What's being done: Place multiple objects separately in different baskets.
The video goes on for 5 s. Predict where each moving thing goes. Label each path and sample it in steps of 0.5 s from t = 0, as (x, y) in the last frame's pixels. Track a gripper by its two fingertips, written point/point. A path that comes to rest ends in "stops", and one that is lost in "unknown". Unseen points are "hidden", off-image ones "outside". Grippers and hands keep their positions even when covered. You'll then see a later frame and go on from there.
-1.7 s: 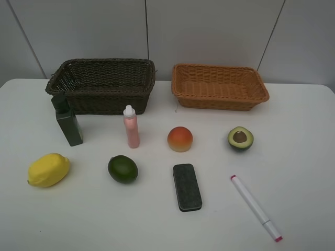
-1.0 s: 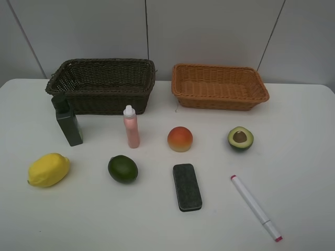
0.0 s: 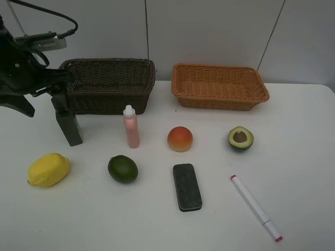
dark green pump bottle: (68, 120) (68, 121) (68, 112) (69, 77) (71, 52) (78, 64) (85, 76) stops
pink bottle with white cap: (131, 128) (131, 128) (131, 128) (131, 128) (131, 128) (131, 128) (131, 128) (131, 128) (131, 127) (132, 113) (128, 55)
left gripper: (32, 116)/(68, 110) (46, 117)/(71, 112) (57, 108)/(74, 106) (57, 72)/(73, 70) (59, 45)/(78, 42) (68, 46)/(95, 40) (78, 47)/(113, 38) (96, 90)/(132, 86) (115, 132)/(146, 134) (125, 121)/(139, 122) (121, 59)/(138, 60)

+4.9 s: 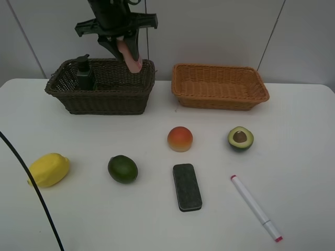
pink bottle with white cap: (129, 53) (122, 66) (116, 78) (111, 88) stops
yellow lemon: (49, 170) (49, 170) (49, 170) (49, 170) (49, 170) (49, 170) (49, 170) (49, 170) (78, 132) (114, 85) (172, 76)
left gripper: (121, 60)/(137, 61) (116, 58)/(140, 57) (110, 56)/(142, 54) (88, 77)/(128, 76) (12, 168)/(56, 182) (0, 154)/(36, 167) (19, 155)/(53, 168) (33, 161)/(67, 177) (63, 127)/(98, 138) (97, 82)/(133, 88) (159, 73)/(187, 76)

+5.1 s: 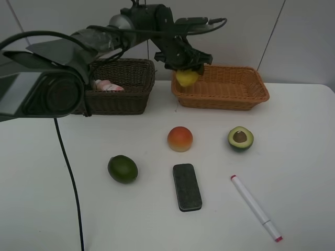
yellow lemon: (187, 76) (194, 82) stops
dark green lime: (123, 169) (123, 169) (123, 169) (123, 169) (123, 169) (123, 169) (117, 166) (149, 116) (191, 75) (211, 74) (215, 87)
left gripper: (175, 73)/(201, 75) (176, 70)/(203, 73) (177, 56)/(209, 63) (156, 93)/(178, 105) (132, 135)/(143, 152) (120, 161)/(126, 182) (114, 160)/(126, 182) (140, 112)/(166, 126) (180, 74)/(206, 79) (200, 55)/(223, 57) (170, 46)/(200, 49)

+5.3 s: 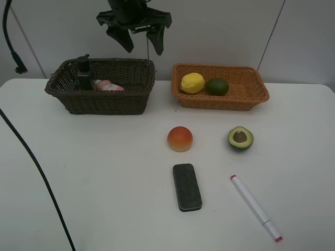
left gripper: (130, 52)/(160, 55) (38, 73)/(74, 77) outside outside outside outside outside outside outside outside outside
right gripper: outside outside outside outside outside outside outside (253, 110)/(296, 121) (227, 124)/(264, 135) (222, 132)/(256, 143) (224, 141)/(253, 149)

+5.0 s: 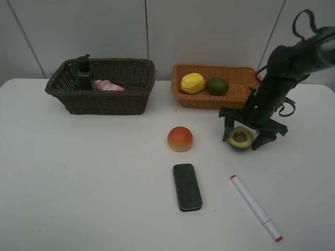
avocado half with pit: (240, 139) (259, 118) (247, 67) (243, 87) (239, 88) stops
white marker with pink ends: (256, 208) (256, 208) (256, 208) (256, 208) (256, 208) (256, 208) (256, 208) (256, 208) (247, 174) (199, 70) (148, 44)
right gripper: (224, 141)/(253, 149) (242, 124)/(271, 124) (232, 71)/(258, 70) (224, 88)/(251, 87) (232, 81)/(267, 81) (243, 157)/(281, 148) (237, 204)/(266, 196) (241, 204)/(256, 199) (236, 170)/(250, 167) (192, 68)/(205, 69) (144, 43)/(154, 45)

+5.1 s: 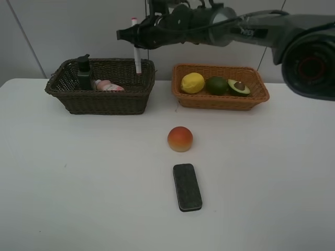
white marker with pink ends: (137, 47) (122, 78) (119, 82) (121, 82) stops
red-orange peach: (180, 139) (180, 139) (180, 139) (180, 139) (180, 139) (180, 139) (189, 123) (199, 107) (209, 90) hidden hidden
right gripper: (133, 47)/(142, 48) (125, 51)/(154, 49) (142, 79)/(177, 73) (168, 119)/(203, 109) (165, 134)/(197, 124) (165, 146)/(195, 136) (177, 127)/(207, 119) (189, 107)/(219, 100) (202, 87)/(231, 81) (190, 122)/(227, 116) (174, 162)/(217, 154)

